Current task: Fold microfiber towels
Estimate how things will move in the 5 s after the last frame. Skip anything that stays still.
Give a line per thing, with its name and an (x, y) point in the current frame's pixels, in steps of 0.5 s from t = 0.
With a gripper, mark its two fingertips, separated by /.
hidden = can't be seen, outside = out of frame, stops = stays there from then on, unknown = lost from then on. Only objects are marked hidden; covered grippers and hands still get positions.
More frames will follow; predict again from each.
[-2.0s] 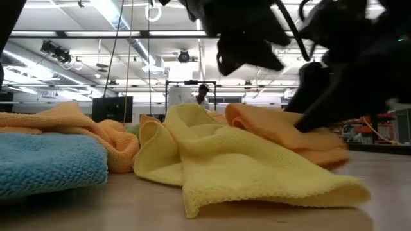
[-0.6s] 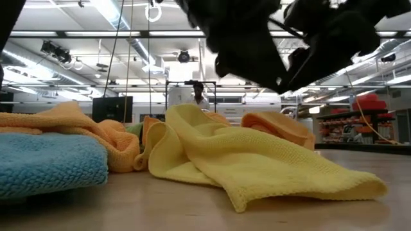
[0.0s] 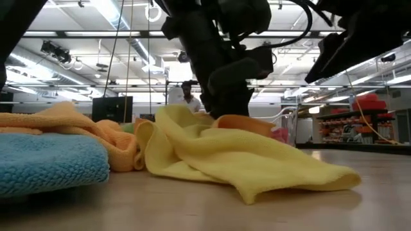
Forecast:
folded orange towel: (241, 135) (249, 136) (254, 137) (248, 137) (232, 136) (217, 135) (213, 132) (221, 134) (229, 135) stops
yellow towel: (236, 156) (223, 157) (220, 157) (219, 157) (218, 155) (216, 154) (207, 154) stops
robot's left gripper: (246, 146)/(250, 147) (245, 124)/(248, 123) (273, 100)/(279, 98) (258, 136)/(261, 138) (224, 132)/(225, 135) (219, 136)/(219, 139) (219, 128)/(220, 132) (221, 108)/(223, 109) (219, 81)/(218, 80) (184, 109)/(181, 111) (195, 113)/(192, 114)
robot's right gripper: (322, 78)/(306, 82) (315, 87)/(299, 89) (314, 82)/(298, 86) (316, 84)/(300, 88) (313, 81)/(298, 86) (251, 97)/(246, 94) (243, 105)/(238, 105) (239, 119)/(237, 116) (229, 123)/(228, 118) (245, 93)/(240, 93) (244, 108)/(237, 111)

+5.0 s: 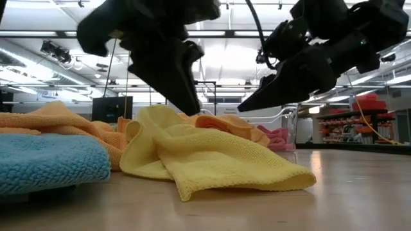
folded orange towel: (231, 135) (231, 135) (250, 135) (266, 139) (291, 143) (327, 146) (358, 149) (355, 152) (346, 152) (326, 150) (310, 148)
robot's left gripper: (196, 113)/(193, 114) (176, 59)/(173, 57) (166, 56)/(164, 54) (163, 66)/(161, 65) (163, 67)/(161, 65) (162, 65)/(160, 64) (175, 49)/(173, 47) (177, 47)/(175, 45) (177, 43)/(175, 41) stops
robot's right gripper: (245, 108)/(238, 110) (219, 92)/(204, 98) (245, 128)/(220, 143) (256, 148)/(234, 155) (276, 155)/(273, 156) (324, 152)/(320, 153) (366, 148)/(351, 154) (345, 100)/(311, 113) (301, 164)/(288, 155) (297, 123)/(284, 122) (366, 132)/(327, 107)

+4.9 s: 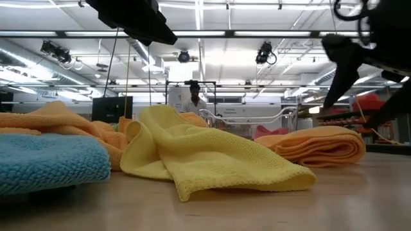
folded orange towel: (310, 148) (307, 147) (305, 141) (312, 105) (333, 77) (354, 110) (353, 136) (349, 145) stops
robot's left gripper: (177, 41)/(176, 40) (178, 42)/(177, 40) (177, 41)/(176, 39) (177, 41)/(176, 38) (181, 35)/(180, 34) (184, 29)/(183, 27) (184, 30)/(182, 28) (184, 31)/(183, 28) (183, 39)/(182, 36) stops
robot's right gripper: (364, 128)/(325, 107) (351, 160)/(315, 131) (310, 146)/(294, 129) (298, 79)/(297, 78) (339, 7)/(337, 9) (403, 36)/(400, 40) (321, 127)/(320, 128) (311, 141)/(309, 148) (324, 99)/(311, 111) (356, 108)/(335, 108) (365, 143)/(344, 134)

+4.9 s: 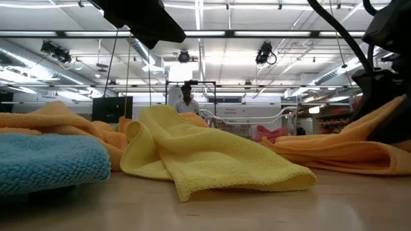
folded orange towel: (350, 146) (351, 144) (354, 137) (356, 136) (358, 136) (360, 136) (360, 133) (360, 128) (362, 118) (336, 107) (315, 114)
robot's left gripper: (186, 39)/(184, 36) (185, 39)/(184, 36) (188, 34)/(187, 31) (191, 29)/(189, 26) (266, 67)/(270, 60) (315, 80)/(328, 79) (308, 114)/(317, 120) (303, 118)/(310, 125) (317, 101)/(317, 102) (293, 56)/(293, 56) (292, 81)/(292, 81)
robot's right gripper: (369, 145)/(346, 135) (337, 128)/(336, 127) (340, 112)/(340, 112) (343, 109)/(343, 109) (345, 95)/(345, 95) (351, 101)/(351, 101) (350, 97)/(349, 97) (348, 93)/(348, 93) (352, 75)/(351, 76) (328, 59)/(328, 58) (321, 93)/(321, 93)

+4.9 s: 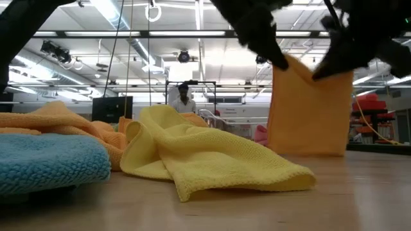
folded orange towel: (310, 110) (336, 126) (357, 139) (361, 139) (365, 139) (367, 140) (367, 140) (367, 140) (367, 140) (368, 143) (370, 145)
robot's left gripper: (287, 67)/(288, 67) (313, 97)/(313, 97) (350, 121)/(350, 121) (362, 116)/(364, 116) (368, 113)/(369, 112) (358, 119)/(360, 118) (357, 117)/(359, 116) (357, 116)/(359, 115) (356, 118)/(358, 117) (354, 120)/(361, 118) (330, 121)/(341, 120)
robot's right gripper: (314, 80)/(314, 79) (357, 114)/(356, 113) outside outside/(380, 79) (370, 144)/(349, 145) (381, 152)/(357, 152) outside/(378, 74) outside/(390, 97) outside/(383, 125) outside outside

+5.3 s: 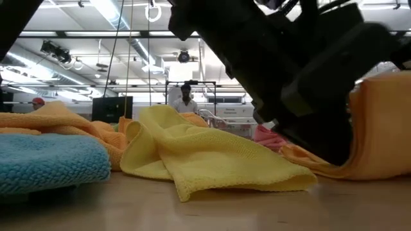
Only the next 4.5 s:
folded orange towel: (371, 140) (376, 143) (367, 139) (369, 155) (369, 166) (369, 169) (365, 158) (359, 144) (350, 149) (348, 150)
robot's left gripper: (354, 168)/(365, 171) (377, 180)/(382, 182) (312, 139)/(314, 140) (288, 126)/(289, 127) (291, 129)/(293, 130) (329, 137)/(348, 144) (340, 139)/(354, 145) (281, 94)/(284, 96) (262, 111)/(263, 112) (266, 107)/(266, 108)
robot's right gripper: outside outside outside outside outside outside outside/(404, 100) (363, 116)/(358, 117) (342, 145)/(338, 145) (355, 148)/(333, 149)

